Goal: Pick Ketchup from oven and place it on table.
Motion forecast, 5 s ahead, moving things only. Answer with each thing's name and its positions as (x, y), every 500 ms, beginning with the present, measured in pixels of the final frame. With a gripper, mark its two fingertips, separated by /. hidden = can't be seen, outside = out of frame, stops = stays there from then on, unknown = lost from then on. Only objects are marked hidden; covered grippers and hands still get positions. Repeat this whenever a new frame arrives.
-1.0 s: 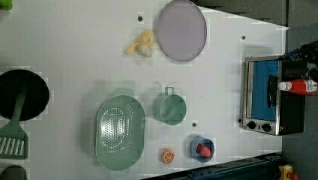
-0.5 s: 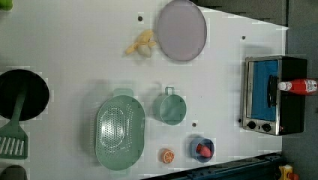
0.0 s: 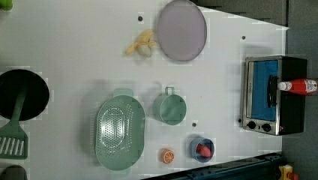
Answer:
red ketchup bottle: (301, 87) (301, 87) (301, 87) (301, 87) (299, 84) (304, 82) (308, 78) (312, 62) (286, 63) (237, 84) (215, 94)
black robot gripper: outside outside outside (307, 72)/(308, 95) (301, 75)/(301, 96) (307, 75)/(305, 92) (308, 77)/(305, 94) outside outside (228, 76)/(240, 90) (209, 87)/(220, 99)

